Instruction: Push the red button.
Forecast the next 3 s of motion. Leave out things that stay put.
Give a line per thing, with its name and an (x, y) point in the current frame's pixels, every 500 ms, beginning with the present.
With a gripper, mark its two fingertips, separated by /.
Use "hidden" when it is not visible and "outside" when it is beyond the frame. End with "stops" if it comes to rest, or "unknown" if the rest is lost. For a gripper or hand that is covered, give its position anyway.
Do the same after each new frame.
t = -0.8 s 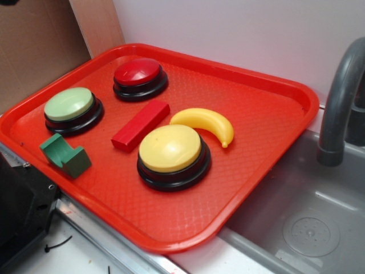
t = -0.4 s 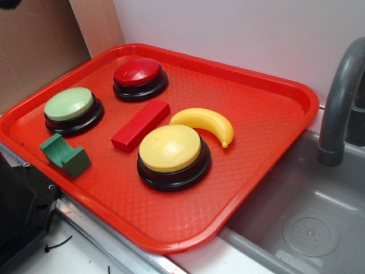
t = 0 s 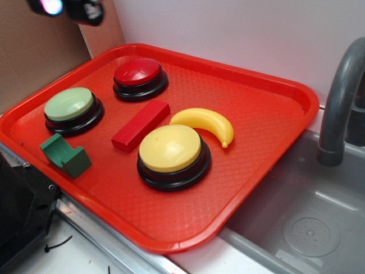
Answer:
robot's right gripper: (56, 14)/(88, 20) (111, 45)/(144, 46) (123, 62)/(154, 67) (124, 64)/(155, 70) (112, 51)/(143, 58) (100, 35)/(134, 42) (96, 24)/(131, 31)

